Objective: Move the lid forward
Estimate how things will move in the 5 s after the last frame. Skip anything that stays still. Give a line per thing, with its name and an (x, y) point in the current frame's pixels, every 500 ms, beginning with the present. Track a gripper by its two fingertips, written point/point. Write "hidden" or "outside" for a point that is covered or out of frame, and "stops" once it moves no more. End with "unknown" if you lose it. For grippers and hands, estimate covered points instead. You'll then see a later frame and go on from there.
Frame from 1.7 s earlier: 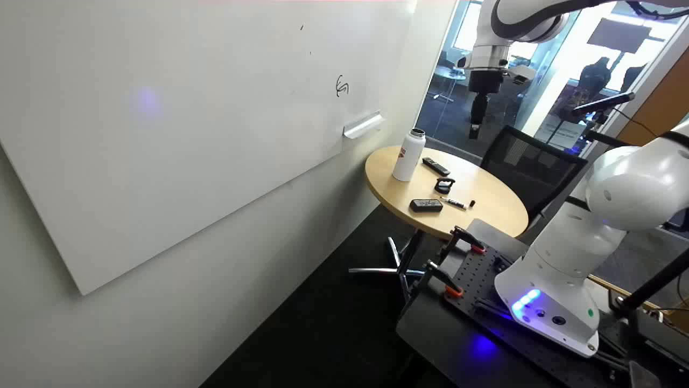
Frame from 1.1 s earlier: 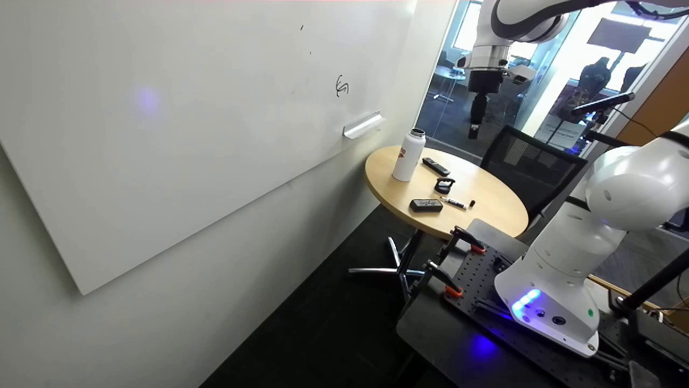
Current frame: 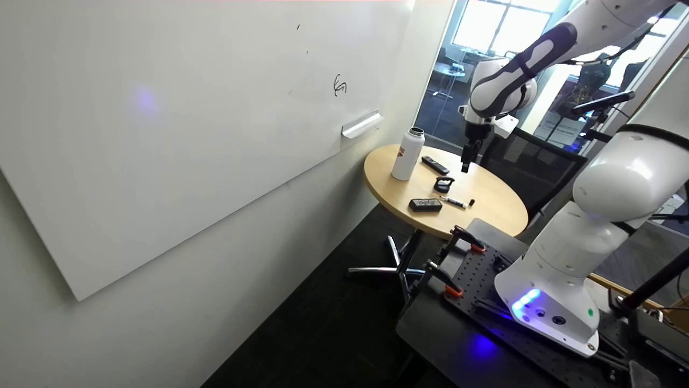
black bottle lid with loop handle: (444, 185) (444, 185) (444, 185) (444, 185) (444, 185) (444, 185) (444, 185) (443, 183) (444, 181) (452, 180) (463, 179)
gripper: (472, 162)/(465, 172) (470, 159)/(463, 169) (462, 162)/(457, 174) (462, 174)/(457, 186) (464, 173)/(458, 185) (456, 167)/(454, 180) (445, 171)/(449, 183) (445, 174)/(448, 182) (451, 174)/(452, 176) (459, 174)/(460, 177) (475, 173)/(476, 176)

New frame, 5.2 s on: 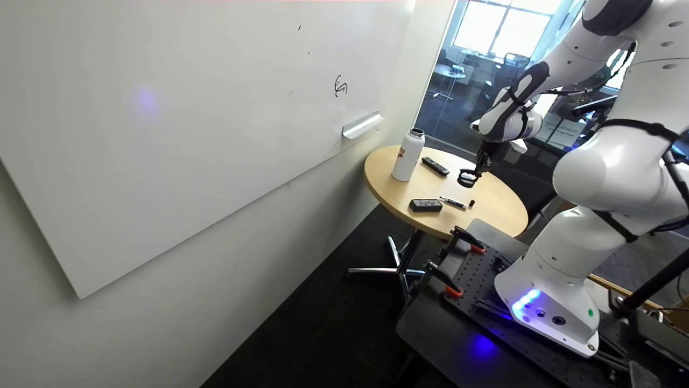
black bottle lid with loop handle: (467, 178) (473, 187) (495, 199) (494, 208) (489, 213) (475, 220) stops
gripper: (477, 172)/(478, 175) (482, 181)/(484, 184) (505, 192)/(507, 195) (500, 204)/(503, 207) (503, 202)/(506, 206) (484, 213)/(487, 217) (484, 210)/(486, 214) (482, 203)/(490, 216) (478, 186)/(489, 203) (456, 173)/(462, 189) (453, 160)/(456, 175)

